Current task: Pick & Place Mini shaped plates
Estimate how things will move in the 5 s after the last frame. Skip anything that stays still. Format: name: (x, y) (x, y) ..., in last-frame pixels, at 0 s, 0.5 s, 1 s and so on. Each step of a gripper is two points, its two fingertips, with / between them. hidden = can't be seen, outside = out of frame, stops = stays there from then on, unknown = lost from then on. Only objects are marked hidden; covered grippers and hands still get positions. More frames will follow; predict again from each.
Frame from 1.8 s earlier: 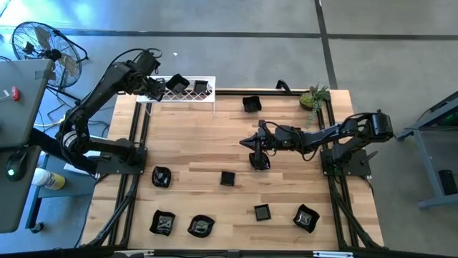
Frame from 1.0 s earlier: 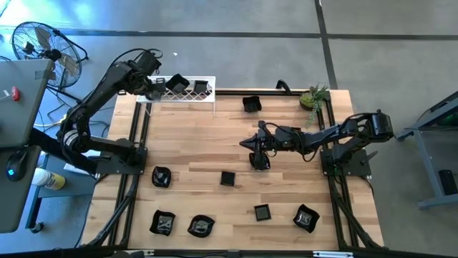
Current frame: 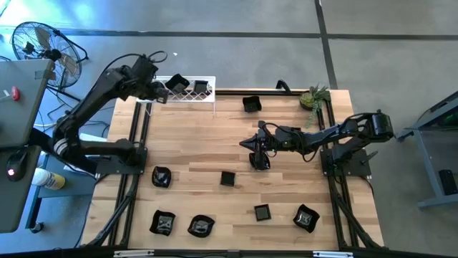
robot's left gripper: (153, 92)/(153, 92) (177, 109)/(177, 109) (170, 104)/(170, 104) (164, 100)/(164, 100) (167, 103)/(167, 103) (165, 101)/(165, 101) (165, 95)/(165, 95) (161, 89)/(161, 89) (162, 87)/(162, 87) (187, 112)/(187, 112) (195, 136)/(195, 136)
robot's right gripper: (240, 144)/(240, 144) (240, 145)/(240, 144) (240, 143)/(240, 142) (240, 143)/(240, 143) (240, 143)/(241, 143) (241, 143)/(241, 143) (241, 143)/(241, 143) (241, 143)/(241, 143) (241, 143)/(241, 143) (242, 148)/(243, 147) (262, 157)/(263, 153)

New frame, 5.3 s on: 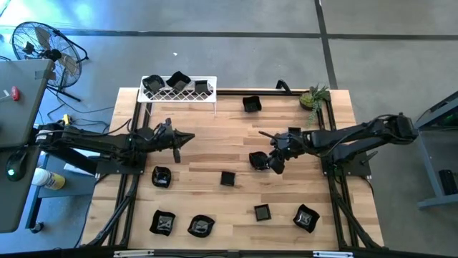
black rounded mini plate: (260, 161) (260, 161) (257, 162) (242, 154) (220, 150) (196, 148) stops
robot's left gripper: (195, 136)/(195, 136) (195, 136)/(195, 136) (195, 138)/(195, 138) (194, 139)/(194, 139) (194, 138)/(194, 138) (194, 141)/(194, 141) (193, 142)/(193, 142) (191, 143)/(191, 143) (193, 147)/(194, 151) (197, 153)/(197, 157) (196, 154)/(196, 154)
robot's right gripper: (266, 159)/(269, 155) (261, 158)/(264, 155) (260, 156)/(260, 156) (247, 148)/(248, 148) (214, 144)/(214, 143) (198, 140)/(198, 140) (196, 139)/(197, 135) (222, 138)/(222, 137) (239, 134)/(239, 134) stops

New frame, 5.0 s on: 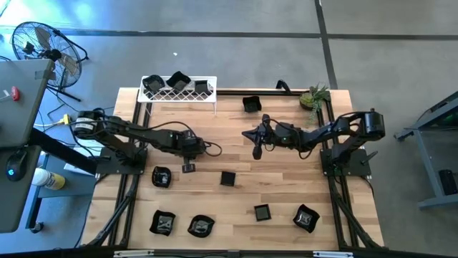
black rounded mini plate: (195, 145) (192, 129) (169, 97) (158, 86) (155, 85) (157, 86) (157, 86) (155, 83) stops
robot's left gripper: (196, 154)/(196, 154) (192, 135)/(192, 136) (168, 103)/(168, 103) (158, 90)/(158, 90) (154, 91)/(154, 91) (155, 90)/(155, 90) (154, 88)/(154, 88) (151, 83)/(152, 87) (152, 86)/(153, 87) (171, 94)/(171, 94) (190, 117)/(190, 117)

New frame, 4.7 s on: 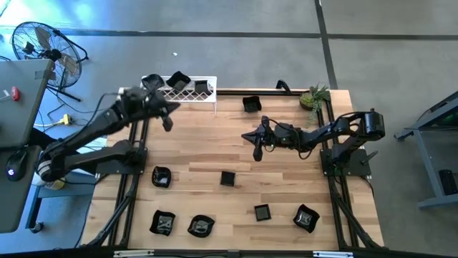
robot's left gripper: (180, 104)/(180, 104) (192, 123)/(192, 123) (191, 128)/(191, 128) stops
robot's right gripper: (242, 136)/(242, 136) (253, 142)/(253, 141) (283, 150)/(285, 146) (267, 191)/(267, 187) (262, 206)/(261, 202) (262, 208)/(262, 203) (263, 207)/(262, 206) (261, 204)/(261, 204) (254, 192)/(254, 191) (259, 202)/(260, 199) (260, 207)/(260, 204)

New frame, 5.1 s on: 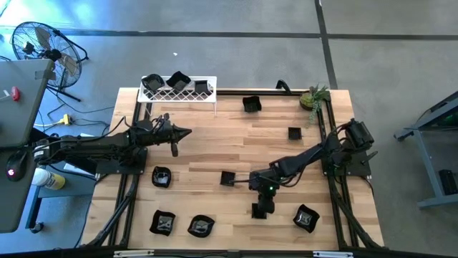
black square mini plate: (259, 211) (258, 210) (257, 209) (251, 199) (229, 164) (214, 143) (212, 139) stops
robot's left gripper: (192, 131)/(192, 131) (192, 131)/(192, 131) (192, 131)/(192, 131) (192, 131)/(192, 131) (192, 131)/(192, 131) (192, 131)/(192, 131) (192, 134)/(192, 134) (194, 140)/(194, 140) (204, 142)/(204, 143) (209, 144)/(209, 146) (208, 142)/(208, 145)
robot's right gripper: (259, 207)/(259, 204) (259, 206)/(259, 204) (259, 204)/(259, 204) (255, 198)/(255, 198) (230, 153)/(231, 153) (216, 138)/(216, 138) (213, 134)/(213, 132) (219, 140)/(219, 139) (237, 137)/(237, 137) (248, 136)/(248, 136) (249, 136)/(249, 136)

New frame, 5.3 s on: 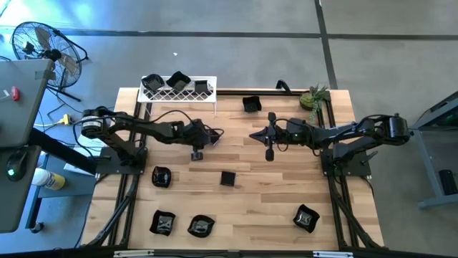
black square mini plate: (212, 138) (211, 138) (206, 135) (206, 133) (206, 133) (206, 133) (206, 133) (206, 133) (205, 128) (203, 123) (203, 120)
robot's left gripper: (208, 140)/(208, 143) (209, 139)/(208, 142) (209, 140)/(209, 143) (208, 137)/(207, 140) (207, 136)/(207, 139) (206, 136)/(205, 139) (207, 137)/(207, 139) (206, 136)/(206, 139) (205, 138)/(205, 139) (206, 135)/(206, 135) (201, 110)/(201, 110)

